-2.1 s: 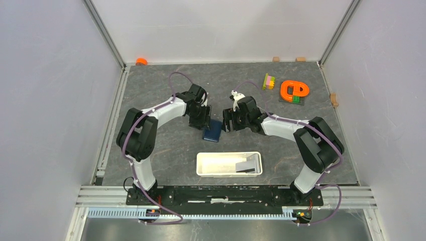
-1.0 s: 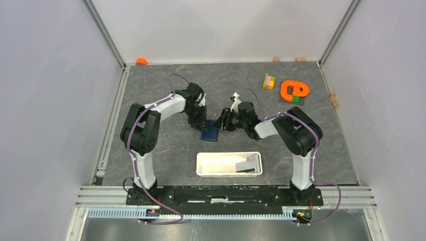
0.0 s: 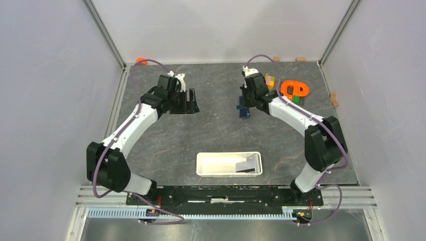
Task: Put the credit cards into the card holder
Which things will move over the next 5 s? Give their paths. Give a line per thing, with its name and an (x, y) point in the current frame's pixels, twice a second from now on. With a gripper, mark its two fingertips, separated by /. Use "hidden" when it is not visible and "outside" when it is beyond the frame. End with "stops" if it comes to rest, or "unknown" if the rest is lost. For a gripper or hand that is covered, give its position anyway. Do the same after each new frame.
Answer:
dark blue card holder: (244, 107) (240, 114) (236, 120) (234, 122) stops
robot's left gripper: (185, 111)/(199, 111) (183, 113)/(197, 113) (178, 113)/(192, 112) (185, 112)/(198, 110) (217, 122)/(228, 120) (220, 122)/(230, 119) stops
robot's right gripper: (245, 102)/(245, 102) (246, 109)/(246, 109) (225, 120)/(234, 114) (229, 109)/(239, 104) (235, 113)/(241, 110) (238, 117)/(241, 115) (239, 117)/(241, 116) (240, 116)/(242, 114) (241, 114)/(241, 114) (242, 117)/(242, 117) (243, 118)/(243, 118)

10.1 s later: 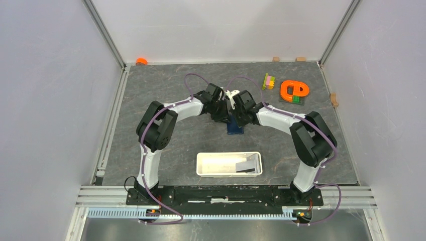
dark blue card holder: (235, 125) (235, 125) (235, 125) (235, 125) (235, 125) (233, 129) (232, 136) stops
robot's left gripper: (228, 123)/(230, 122) (228, 123)/(230, 122) (228, 123)/(230, 122) (228, 123)/(230, 122) (228, 123)/(230, 122) (226, 122)/(230, 122) (214, 118)/(223, 116) (217, 135)/(225, 133) (220, 138)/(227, 136) stops
robot's right gripper: (238, 123)/(238, 123) (237, 122)/(237, 122) (237, 122)/(237, 122) (237, 123)/(237, 123) (236, 125)/(236, 125) (235, 127)/(235, 127) (236, 131)/(241, 128) (233, 135)/(238, 133) (235, 133)/(238, 132) stops

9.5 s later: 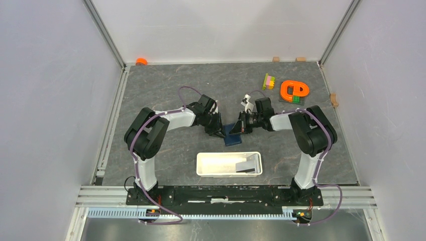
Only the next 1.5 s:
robot's left gripper: (223, 136)/(225, 136) (221, 133)/(223, 133) (202, 113)/(215, 110) (164, 97)/(181, 93)
robot's right gripper: (231, 135)/(231, 135) (231, 135)/(231, 135) (235, 127)/(239, 126) (259, 109)/(273, 106)

